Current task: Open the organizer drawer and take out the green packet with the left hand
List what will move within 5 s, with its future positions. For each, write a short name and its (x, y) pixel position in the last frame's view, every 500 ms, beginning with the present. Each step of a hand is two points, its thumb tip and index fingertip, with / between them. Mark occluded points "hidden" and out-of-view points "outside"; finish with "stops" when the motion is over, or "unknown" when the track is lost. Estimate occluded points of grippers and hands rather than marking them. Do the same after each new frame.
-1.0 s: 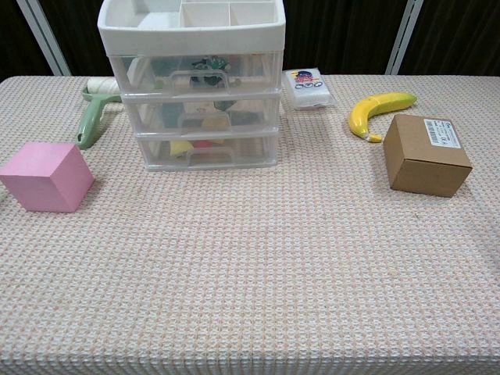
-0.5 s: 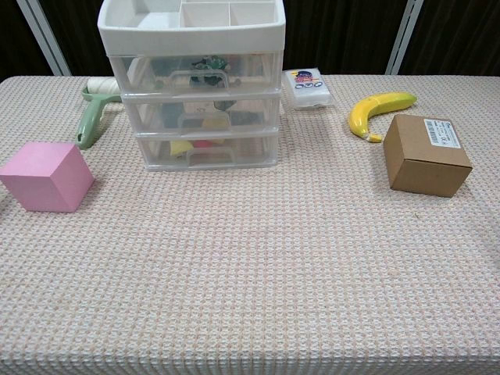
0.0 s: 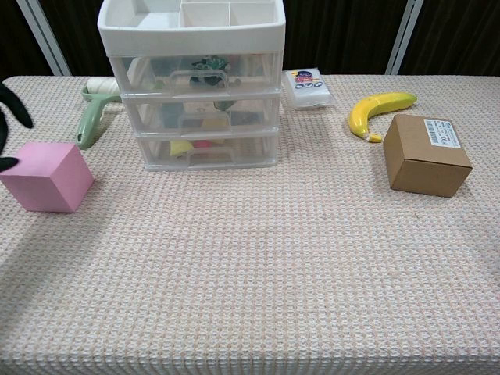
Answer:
clear plastic drawer: (198, 72) (198, 72) (198, 72) (198, 72) (199, 74) (197, 78) (197, 80) (197, 80) (197, 80) (199, 92) (204, 102)
green wind-up toy tank: (210, 71) (210, 71) (210, 71) (211, 72) (212, 73) (212, 78) (211, 82) (211, 83) (211, 83) (213, 95) (218, 108)
left robot hand: (17, 161)/(31, 126) (178, 141)/(191, 115) (210, 110)/(210, 86) (220, 102)/(219, 81) (222, 100)/(225, 83) (218, 106)/(225, 91) (220, 127)/(213, 97) (196, 106)/(195, 53) (183, 124)/(190, 65) (176, 149)/(191, 99) (173, 171)/(194, 119)

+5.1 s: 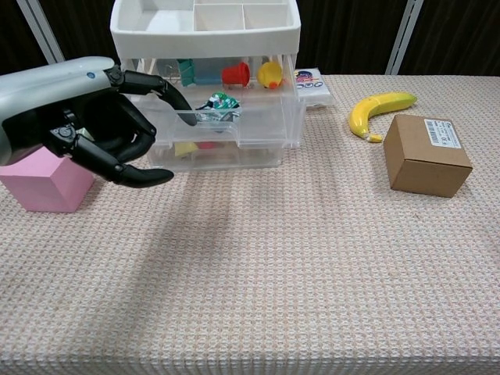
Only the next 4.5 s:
green wind-up toy tank: (219, 111) (220, 113) (220, 113) (220, 113) (218, 113) (212, 114) (230, 78) (289, 201) (298, 260) (309, 259)
left robot hand: (172, 175)/(195, 123) (140, 148)/(181, 70) (140, 95)/(186, 45) (177, 106)/(229, 74) (188, 119)/(242, 96) (192, 119)/(234, 105) (210, 89)/(251, 78) (266, 204)/(313, 193) (269, 254)/(334, 235) outside

